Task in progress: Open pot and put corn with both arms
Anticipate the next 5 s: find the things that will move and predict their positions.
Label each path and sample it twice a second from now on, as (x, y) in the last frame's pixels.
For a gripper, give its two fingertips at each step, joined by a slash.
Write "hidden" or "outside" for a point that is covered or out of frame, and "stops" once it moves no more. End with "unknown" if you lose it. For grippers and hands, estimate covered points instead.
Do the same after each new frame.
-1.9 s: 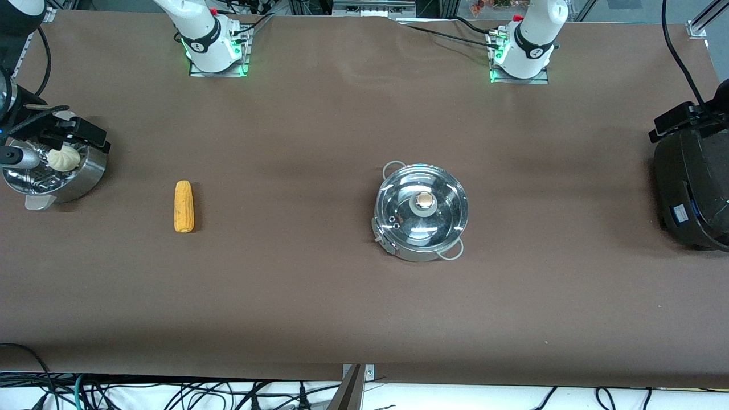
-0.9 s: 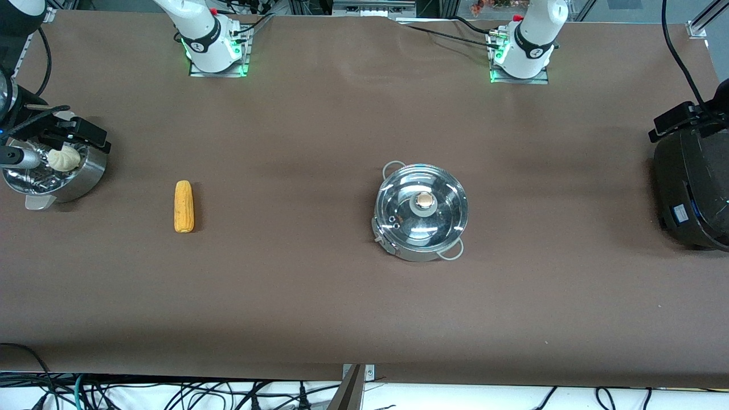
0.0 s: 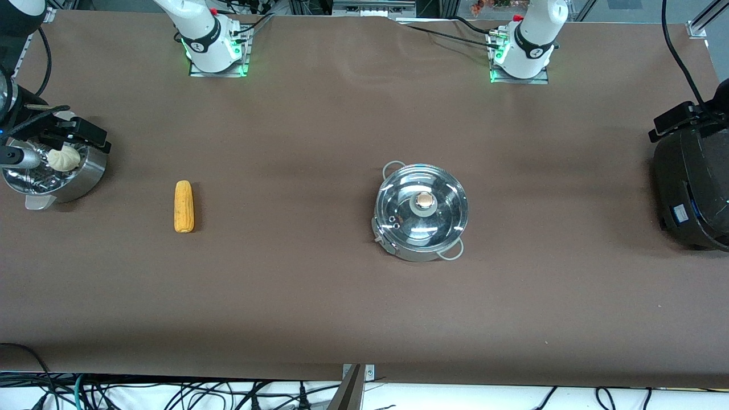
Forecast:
robot's left gripper: (652, 137)/(700, 133) (652, 137)/(699, 133) (650, 137)/(697, 133) (649, 137)/(696, 133) (645, 139)/(692, 135) (593, 149)/(634, 149) (519, 155)/(560, 152) (440, 173)/(478, 170) (417, 187)/(453, 186) (410, 195)/(445, 196) (409, 197)/(442, 198)
robot's right gripper: (63, 146)/(106, 149) (62, 147)/(105, 150) (85, 164)/(125, 167) (103, 197)/(141, 197) (139, 228)/(172, 226) (155, 226)/(186, 224) (164, 222)/(194, 219) (168, 220)/(198, 215) (168, 221)/(197, 215) (175, 220)/(190, 217) (176, 220)/(189, 217)

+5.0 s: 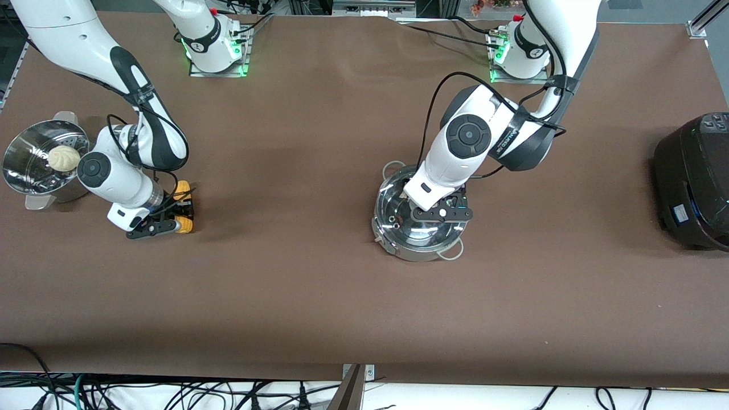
yellow corn cob: (183, 206) (180, 209) (174, 212) (172, 213) (169, 214) (169, 215) (192, 203) (266, 185) (354, 182) (406, 185) (423, 190)
glass pot lid with knob: (423, 207) (423, 207) (423, 207) (434, 207) (445, 207) (478, 211) (538, 217) (574, 225) (571, 229) (564, 229) (563, 229)
robot's left gripper: (409, 197)/(441, 198) (409, 200)/(438, 201) (408, 201)/(435, 202) (414, 203)/(432, 203) (418, 203)/(436, 203) (468, 205)/(488, 204) (535, 215)/(555, 217) (580, 223)/(598, 227) (567, 225)/(584, 229) (562, 224)/(578, 228) (555, 220)/(582, 226)
robot's right gripper: (176, 220)/(189, 217) (175, 222)/(186, 220) (168, 226)/(179, 223) (161, 228)/(173, 226) (161, 228)/(173, 226) (161, 229)/(173, 226) (186, 221)/(198, 219) (249, 203)/(263, 203) (348, 196)/(363, 196) (400, 197)/(414, 196) (414, 208)/(427, 207)

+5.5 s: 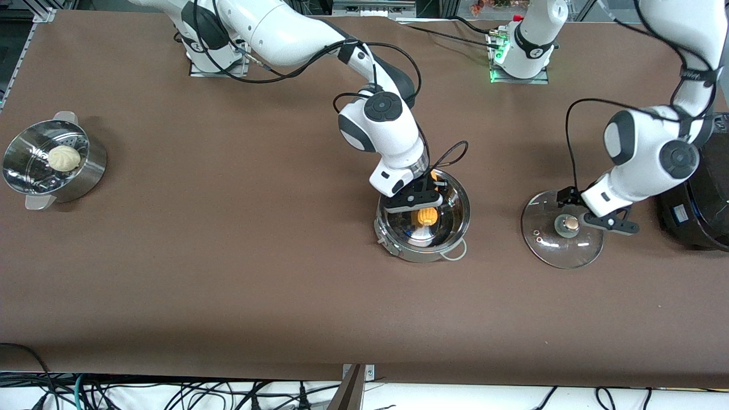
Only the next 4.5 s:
yellow corn cob: (429, 197) (426, 203) (427, 215) stops
robot's left gripper: (561, 205)/(593, 212) (595, 185)/(634, 193) (634, 151)/(679, 158) (644, 121)/(694, 125) (642, 134)/(691, 132) (643, 134)/(692, 132) (639, 129)/(688, 127) stops
robot's right gripper: (422, 211)/(434, 210) (419, 216)/(431, 215) (408, 215)/(440, 211) (396, 209)/(431, 205) (307, 213)/(348, 210) (174, 191)/(221, 196) (55, 194)/(101, 201) (32, 150)/(75, 158) (48, 118)/(93, 125) (60, 128)/(105, 134)

